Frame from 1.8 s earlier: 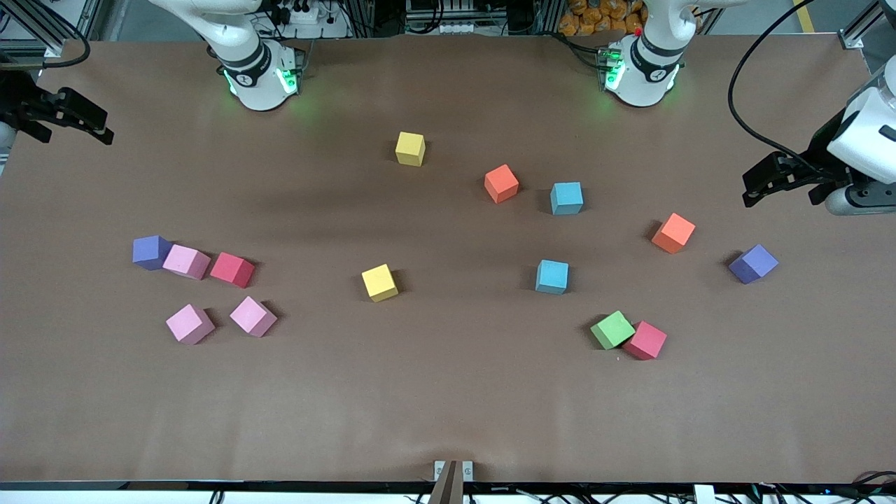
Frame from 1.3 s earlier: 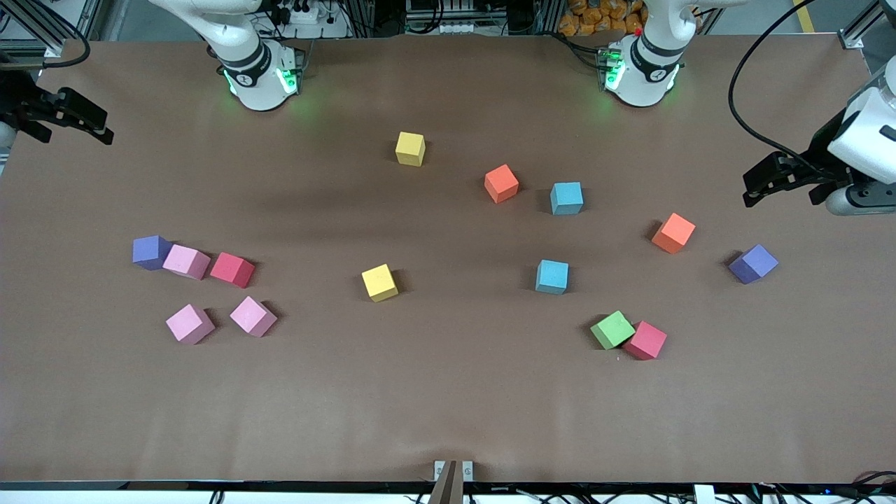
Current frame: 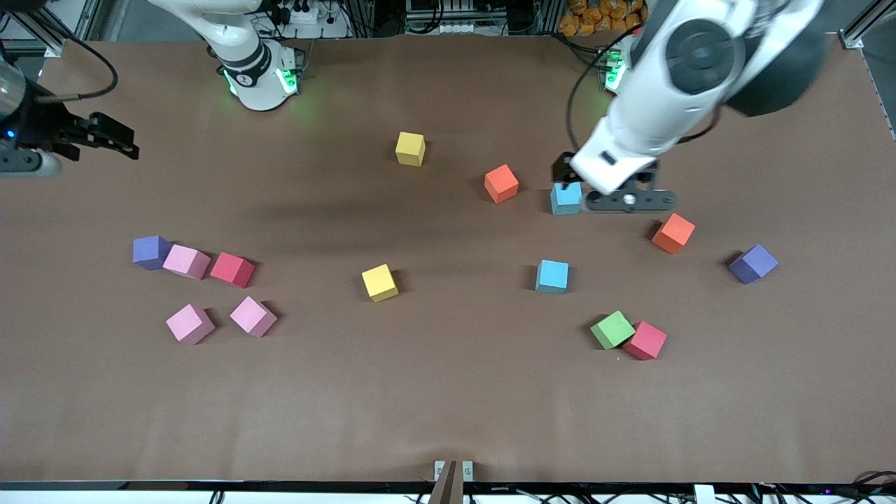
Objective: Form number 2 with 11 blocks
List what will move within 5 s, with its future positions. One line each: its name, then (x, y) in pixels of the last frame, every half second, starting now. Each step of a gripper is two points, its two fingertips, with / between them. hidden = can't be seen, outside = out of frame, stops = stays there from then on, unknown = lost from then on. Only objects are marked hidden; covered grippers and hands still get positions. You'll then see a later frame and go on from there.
robot's left gripper: (567, 186)/(617, 186) (519, 182)/(563, 173) (505, 181)/(544, 169) (494, 179)/(530, 163) (461, 173)/(492, 154) (437, 171)/(460, 144) (412, 165)/(429, 136) (409, 166)/(420, 134) (407, 160)/(418, 129) stops
robot's right gripper: (81, 155)/(135, 154) (95, 170)/(147, 168) (139, 211)/(185, 206) (182, 256)/(225, 249) (218, 304)/(255, 283) (231, 329)/(260, 299) (233, 331)/(260, 301) (236, 332)/(262, 304) (240, 330)/(266, 302) (245, 328)/(266, 306) (248, 327)/(264, 309)

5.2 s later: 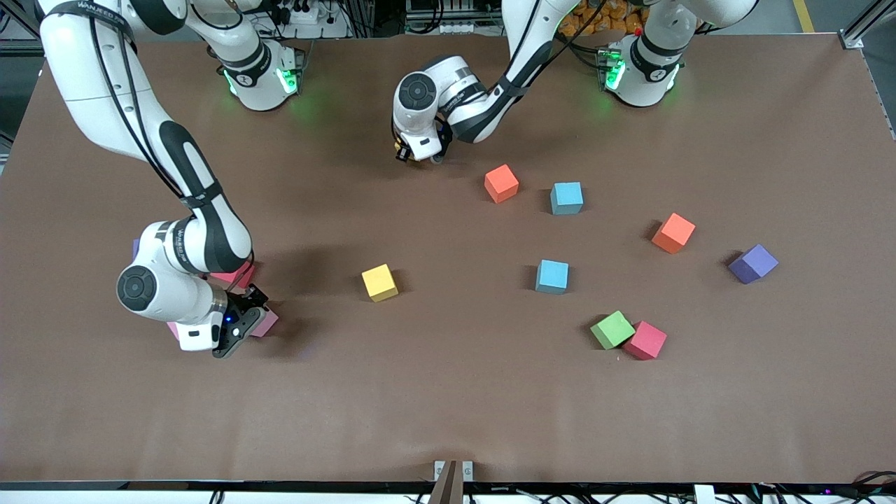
yellow block: (409, 146) (429, 170) (448, 166) (454, 154) (457, 154) (458, 154) (459, 155) (459, 150) stops
pink block: (256, 318) (259, 318) (276, 315) (299, 303) (328, 282) (341, 258) (359, 241) (382, 219) (401, 198) (413, 176) (420, 164)
robot's left gripper: (404, 155)/(412, 134) (425, 178)/(429, 158) (446, 180)/(446, 160) (451, 166)/(451, 147) (452, 166)/(452, 147) (454, 166)/(454, 147) (454, 167)/(455, 143) (454, 159)/(458, 129) (464, 157)/(469, 127) (486, 168)/(494, 136) (506, 186)/(525, 156)
robot's right gripper: (248, 327)/(264, 310) (251, 327)/(266, 310) (266, 323)/(281, 306) (287, 313)/(301, 294) (319, 295)/(330, 275) (332, 271)/(341, 250) (349, 248)/(357, 227) (375, 227)/(381, 208) (398, 206)/(402, 188) (410, 185)/(414, 167) (419, 167)/(423, 150)

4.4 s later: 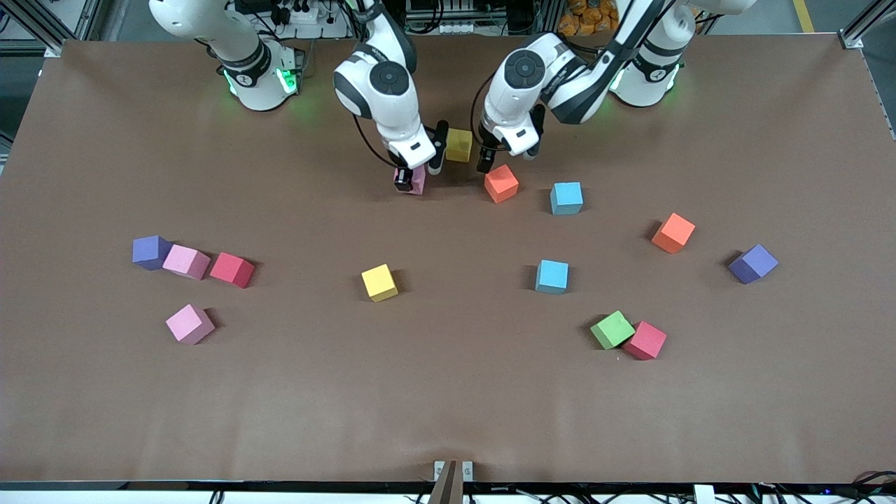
pink block: (412, 179) (418, 167) (425, 155) (430, 148) stops
robot's left gripper: (481, 167)/(487, 136) (500, 177)/(518, 147) (514, 200)/(534, 170) (508, 197)/(528, 168) (508, 193)/(529, 164) (507, 192)/(528, 163) (505, 191)/(526, 161) (502, 189)/(522, 159) (499, 188)/(519, 158) (489, 182)/(513, 156) (488, 184)/(514, 161)
robot's right gripper: (408, 189)/(412, 171) (417, 170)/(421, 153) (423, 160)/(428, 144) (427, 158)/(432, 142) (432, 157)/(437, 141) (435, 156)/(440, 141) (436, 162)/(444, 139) (438, 163)/(447, 137) (440, 159)/(449, 133) (438, 152)/(448, 125) (424, 157)/(435, 129)

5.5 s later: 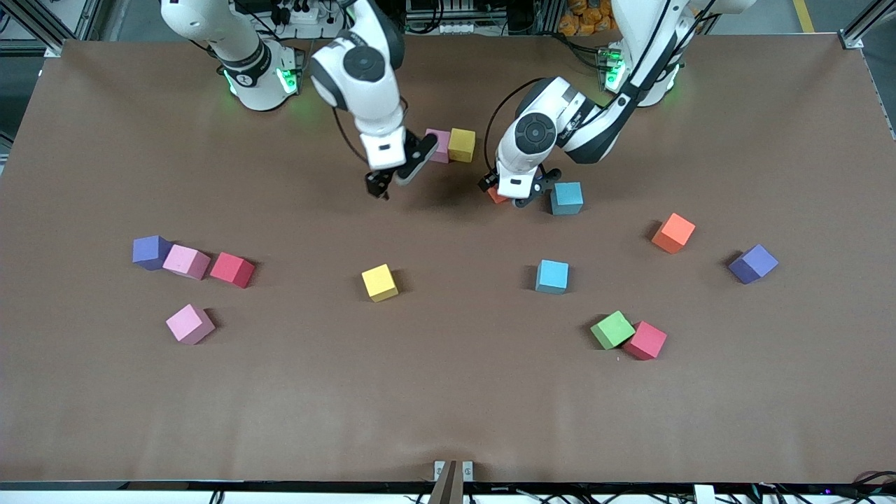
orange block: (501, 183) (501, 184) (500, 184) (497, 180) (493, 174) (488, 166) (487, 160) (490, 163) (490, 161) (487, 154) (487, 152)
yellow block: (379, 283) (379, 283) (379, 283) (379, 283) (379, 283) (379, 283) (379, 283) (379, 285) (376, 274) (373, 257) (380, 226)
robot's left gripper: (489, 184)/(515, 163) (487, 188)/(513, 167) (489, 189)/(510, 171) (489, 189)/(503, 174) (484, 178)/(494, 161) (484, 174)/(488, 155) (481, 168)/(483, 148) (485, 175)/(484, 156) (484, 169)/(483, 150) (484, 164)/(483, 145) (484, 161)/(483, 142)
robot's right gripper: (385, 198)/(407, 171) (350, 241)/(383, 218) (362, 262)/(398, 245) (367, 281)/(401, 264) (360, 286)/(395, 269) (360, 289)/(395, 272) (360, 292)/(393, 276) (368, 292)/(390, 282) (376, 286)/(394, 274) (366, 265)/(380, 249) (388, 220)/(397, 202)

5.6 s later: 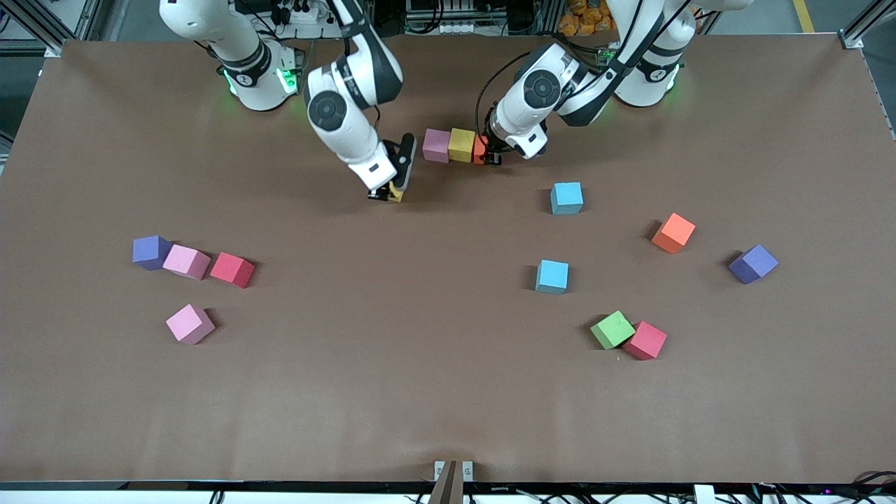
yellow block: (391, 186) (397, 176) (395, 173) (398, 173) (410, 179) (422, 186) (437, 192) (453, 181) (468, 178) (477, 183) (480, 174)
robot's left gripper: (483, 159)/(483, 140) (483, 156)/(483, 138) (483, 156)/(482, 137) (483, 156)/(482, 137) (482, 156)/(482, 137) (482, 159)/(482, 130) (478, 163)/(480, 131) (502, 171)/(509, 139) (542, 196)/(555, 164) (566, 207)/(587, 179) (560, 199)/(592, 183)
robot's right gripper: (391, 195)/(395, 176) (399, 184)/(402, 166) (395, 178)/(397, 160) (396, 176)/(398, 158) (401, 178)/(408, 160) (413, 188)/(425, 172) (428, 197)/(445, 184) (443, 187)/(462, 178) (458, 180)/(478, 175) (467, 182)/(488, 179) (470, 174)/(490, 173)

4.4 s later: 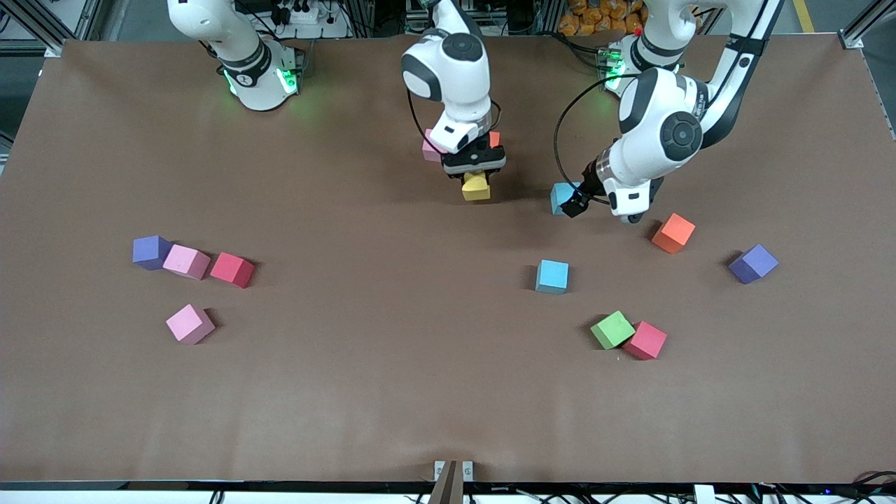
robot's left gripper: (565, 208)/(584, 178) (559, 200)/(590, 181) (562, 195)/(597, 183) (568, 197)/(602, 184) (566, 197)/(599, 184) (562, 198)/(595, 186) (557, 199)/(590, 187) (551, 201)/(583, 189) (551, 199)/(583, 188) (552, 200)/(577, 191) (554, 202)/(575, 196)
robot's right gripper: (465, 185)/(486, 182) (470, 175)/(491, 174) (470, 171)/(490, 171) (469, 172)/(489, 172) (475, 169)/(495, 170) (473, 173)/(493, 173) stops

